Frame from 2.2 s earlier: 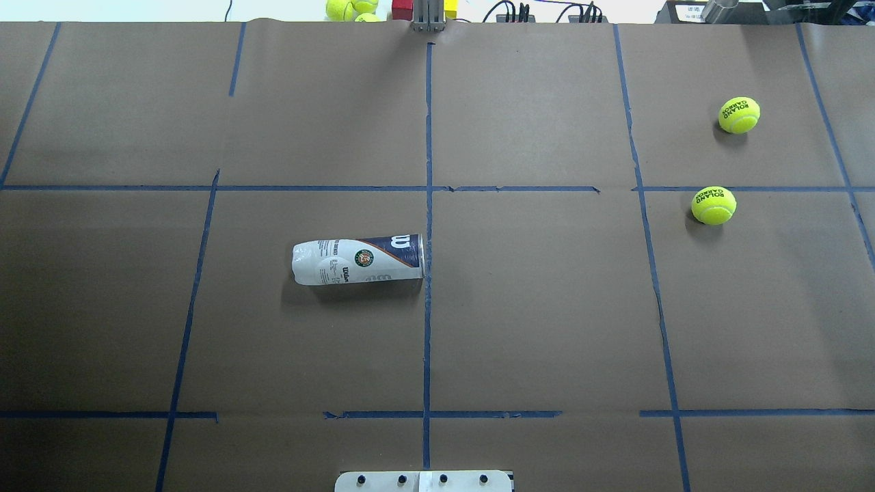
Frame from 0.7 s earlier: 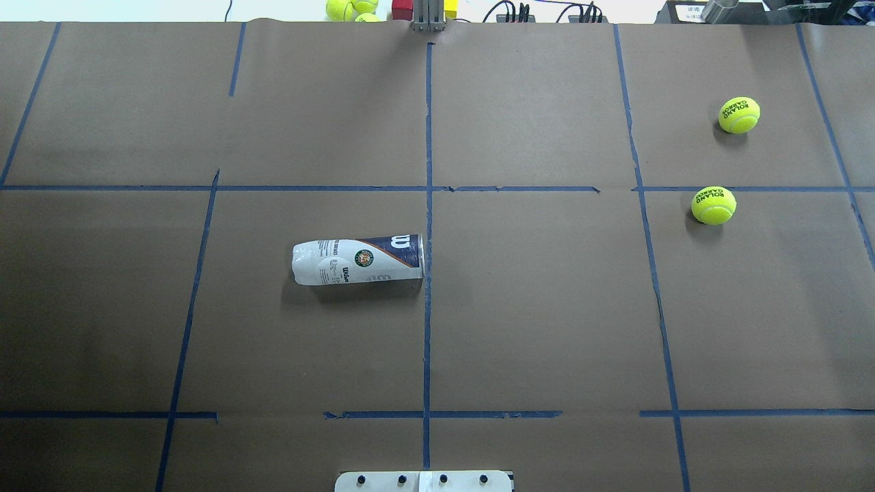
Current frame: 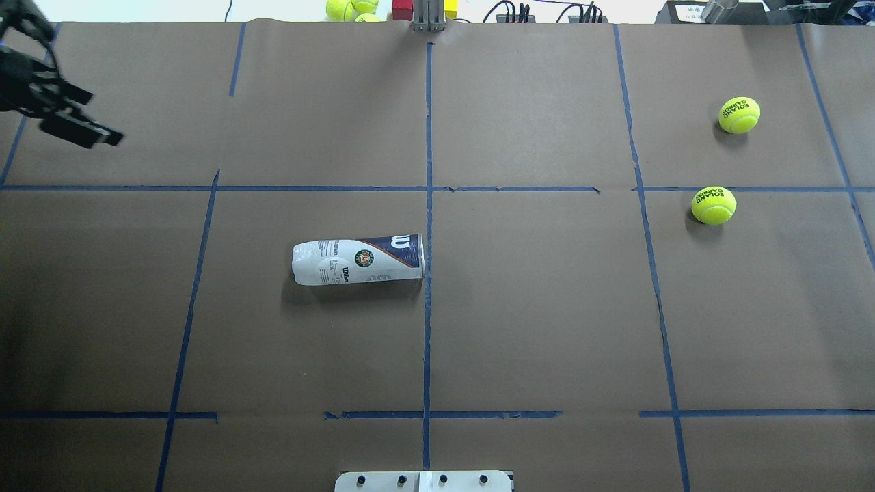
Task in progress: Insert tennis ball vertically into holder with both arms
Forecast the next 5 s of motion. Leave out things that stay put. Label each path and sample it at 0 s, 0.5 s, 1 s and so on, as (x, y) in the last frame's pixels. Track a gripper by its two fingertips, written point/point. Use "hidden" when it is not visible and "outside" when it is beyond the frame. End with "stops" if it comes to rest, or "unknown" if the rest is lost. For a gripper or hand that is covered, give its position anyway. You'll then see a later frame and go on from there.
tennis ball can: (358, 260) (358, 260) (358, 260) (358, 260) (358, 260) (358, 260) (358, 260) (358, 260) (359, 257) (371, 248) (404, 215)
robot's left gripper: (93, 101)/(120, 139) (259, 120)/(283, 163) (359, 175)/(381, 225) (393, 205)/(405, 260) (401, 222)/(406, 275) (402, 226)/(407, 278) (401, 227)/(406, 277) (398, 232)/(403, 280) (402, 235)/(407, 280) (412, 234)/(415, 264) (442, 188)/(452, 223)

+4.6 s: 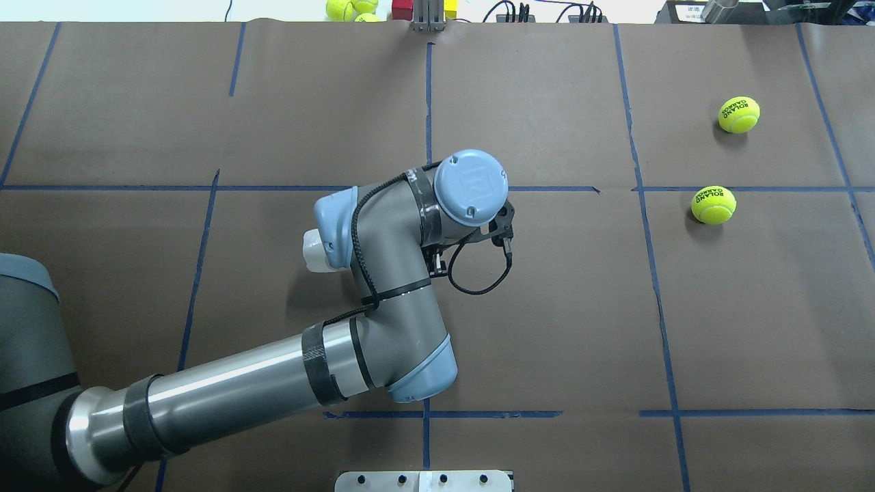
tennis ball can: (373, 246) (410, 210) (451, 165) (447, 165) (442, 185) (438, 200) (433, 201) (429, 202) stops
robot's left gripper: (416, 229)/(420, 259) (449, 181)/(459, 216) (486, 128)/(505, 163) (472, 123)/(490, 157) (456, 134)/(472, 169) (446, 168)/(462, 202) (437, 168)/(455, 204) (431, 162)/(453, 202) (429, 162)/(452, 204) (429, 165)/(452, 208) (427, 171)/(450, 214)
robot's right gripper: outside outside outside outside outside outside outside outside outside outside (794, 196)/(838, 180)

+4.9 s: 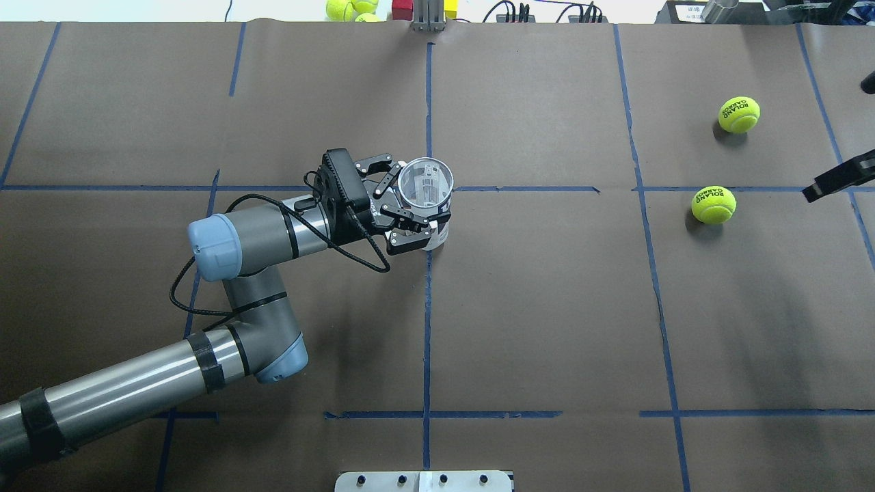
yellow tennis ball: (712, 205) (712, 205) (712, 205) (703, 200) (692, 194) (664, 189) (580, 187) (503, 185) (449, 178) (433, 178) (431, 193)
robot's right gripper: (809, 196)/(852, 180) (726, 191)/(768, 176) (696, 203)/(736, 187) (689, 217)/(726, 200) (679, 210)/(707, 197) (649, 187)/(681, 179) (563, 175)/(603, 173) (474, 183)/(519, 189) (422, 173)/(468, 181) (410, 171)/(455, 178) (403, 175)/(456, 183)

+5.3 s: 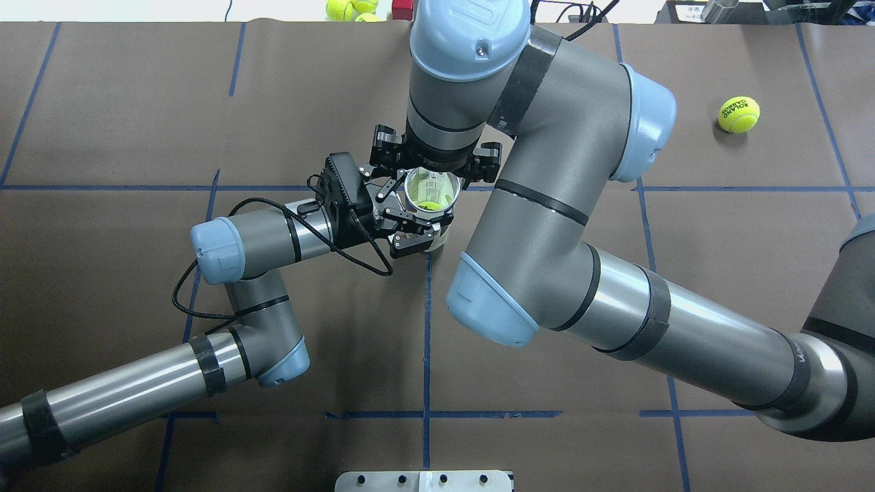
yellow tennis ball: (431, 206) (430, 222) stops
yellow tennis ball: (738, 115) (738, 115) (738, 115) (738, 115) (738, 115) (738, 115) (738, 115) (738, 115) (733, 108) (727, 101) (714, 93)
robot's right gripper: (399, 175)/(459, 183) (404, 170)/(468, 177) (472, 139)/(534, 139) (577, 115)/(634, 106) (673, 114)/(723, 97) (712, 113)/(754, 92) (739, 121)/(776, 96) (729, 124)/(765, 99) (725, 126)/(760, 101) (727, 125)/(752, 106) (705, 102)/(732, 86)

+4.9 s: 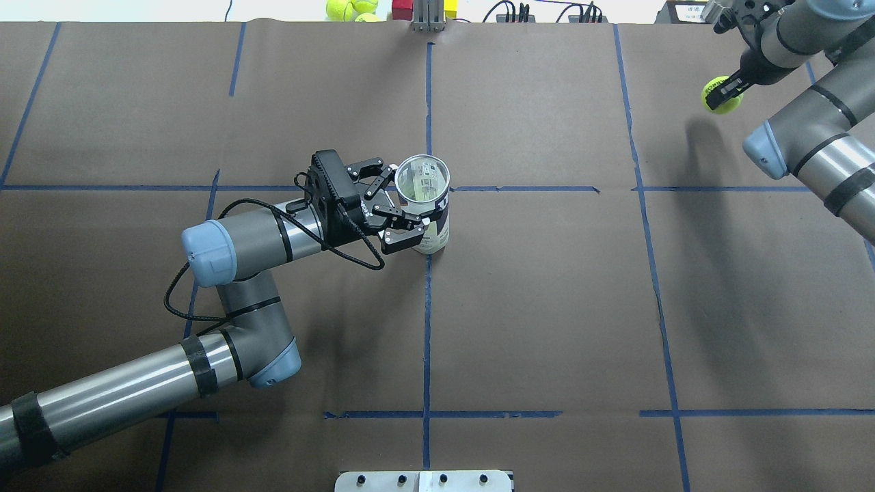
yellow tennis ball: (722, 94) (677, 89) (609, 94) (489, 123) (435, 142) (416, 154) (421, 179) (425, 199) (427, 205) stops
robot's left gripper: (419, 173)/(442, 211) (419, 174)/(442, 211) (419, 174)/(442, 212) (420, 174)/(443, 211) (421, 173)/(444, 210) (420, 173)/(444, 211) (420, 173)/(443, 211) (420, 173)/(443, 211) (422, 165)/(449, 209) (420, 133)/(450, 180) (390, 80)/(427, 123)
robot's right gripper: (710, 107)/(736, 90) (675, 83)/(707, 73) (590, 95)/(629, 93) (466, 121)/(511, 127) (394, 139)/(439, 147) (392, 151)/(437, 159) (385, 151)/(452, 163) (393, 156)/(460, 167) (451, 169)/(517, 171) (536, 155)/(599, 147) (642, 142)/(701, 126)

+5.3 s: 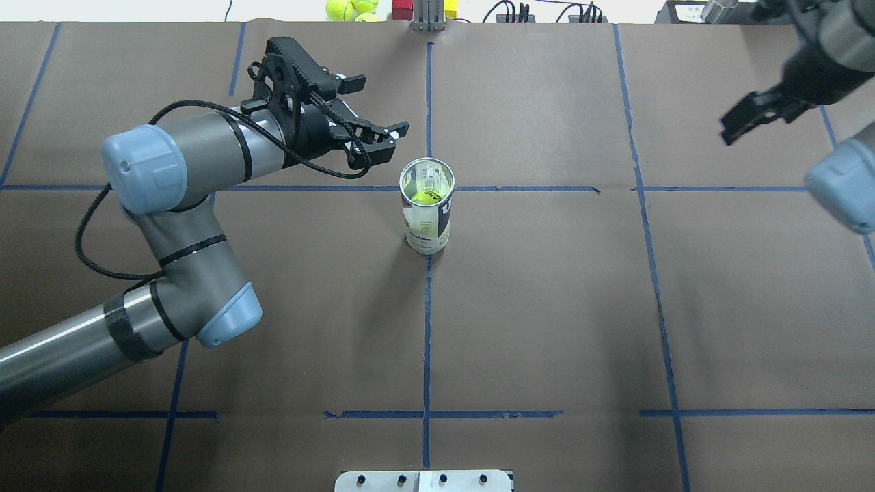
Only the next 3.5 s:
robot's left gripper: (367, 86)/(407, 127) (308, 101)/(351, 140) (202, 88)/(250, 119) (71, 100)/(122, 122) outside outside outside outside
robot's right gripper: (724, 141)/(780, 121) (874, 154)/outside outside outside outside outside outside outside

